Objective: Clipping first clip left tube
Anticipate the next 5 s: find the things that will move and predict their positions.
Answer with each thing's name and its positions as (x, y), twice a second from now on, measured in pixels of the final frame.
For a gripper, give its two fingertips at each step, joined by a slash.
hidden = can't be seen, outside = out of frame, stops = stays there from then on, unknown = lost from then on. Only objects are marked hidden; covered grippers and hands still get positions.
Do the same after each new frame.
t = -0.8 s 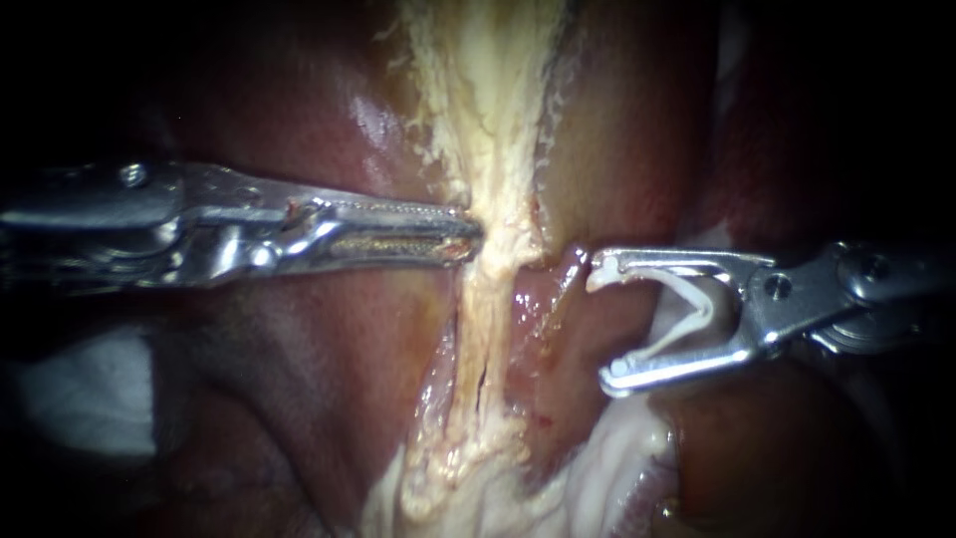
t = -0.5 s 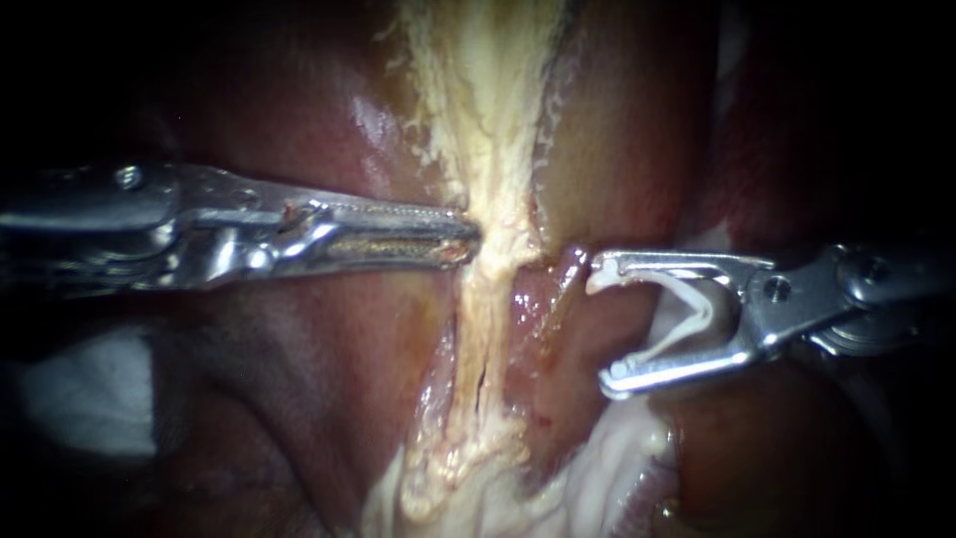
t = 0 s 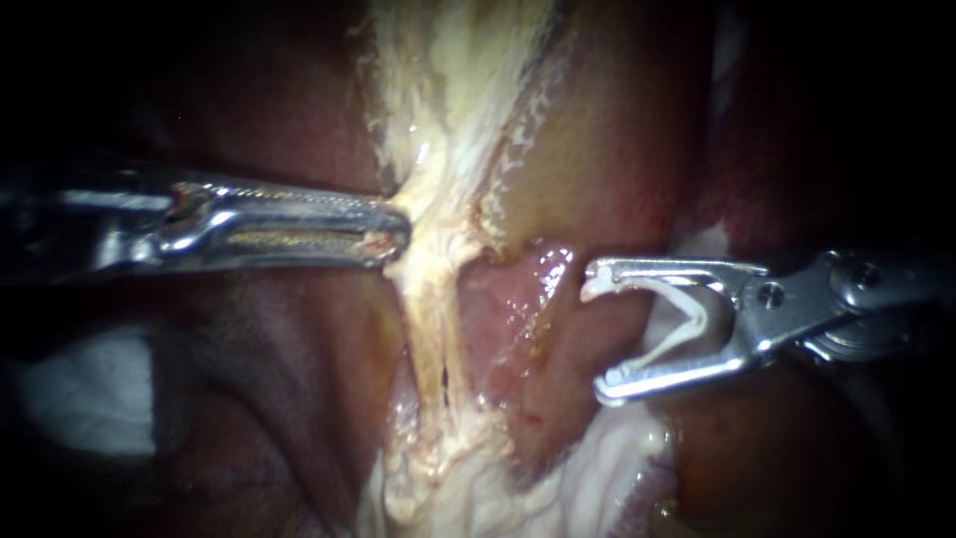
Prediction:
white surgical clip: (653, 323) (604, 352) (537, 386) (490, 409) (475, 410) (468, 404) (460, 398) (445, 402) (444, 417) (431, 433) (406, 441)
pale gallbladder with tubes: (447, 191) (433, 196) stops
left gripper: (409, 230)/(403, 251) (383, 243)/(376, 265) (373, 241)/(365, 263) (374, 234)/(367, 257) (378, 237)/(371, 260) (383, 243)/(376, 267) (388, 250)/(381, 273) (390, 248)/(382, 272) (386, 242)/(378, 265) (385, 237)/(378, 259) (391, 236)/(384, 259)
right gripper: (587, 271)/(597, 393) (539, 301)/(547, 422) (477, 339)/(482, 454) (433, 366)/(438, 475) (420, 370)/(425, 476) (414, 365)/(419, 470) (409, 360)/(412, 463) (399, 365)/(396, 464) (397, 380)/(394, 483) (377, 394)/(384, 499) (348, 402)/(358, 505)

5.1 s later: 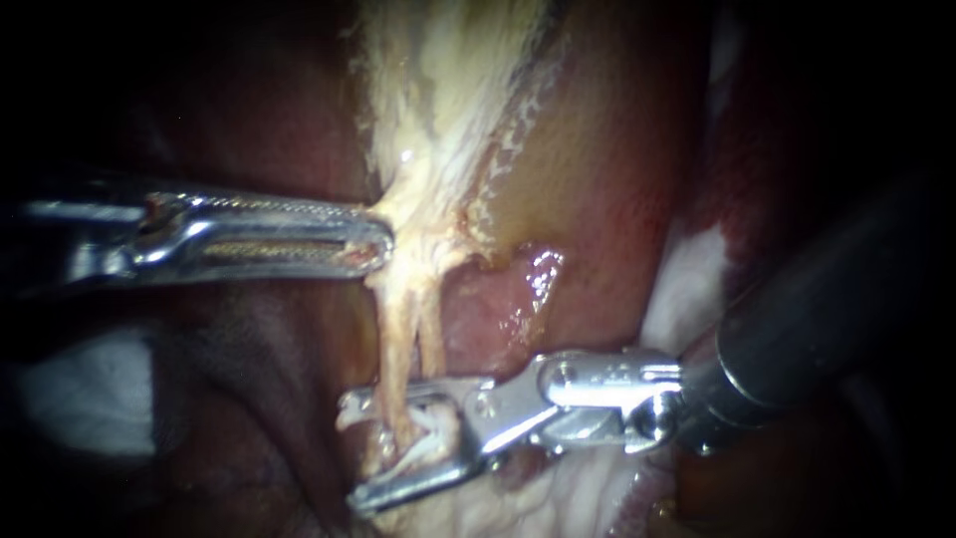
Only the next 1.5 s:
right gripper: (342, 403)/(353, 505) (340, 414)/(348, 485) (339, 424)/(343, 465) (338, 430)/(341, 453)

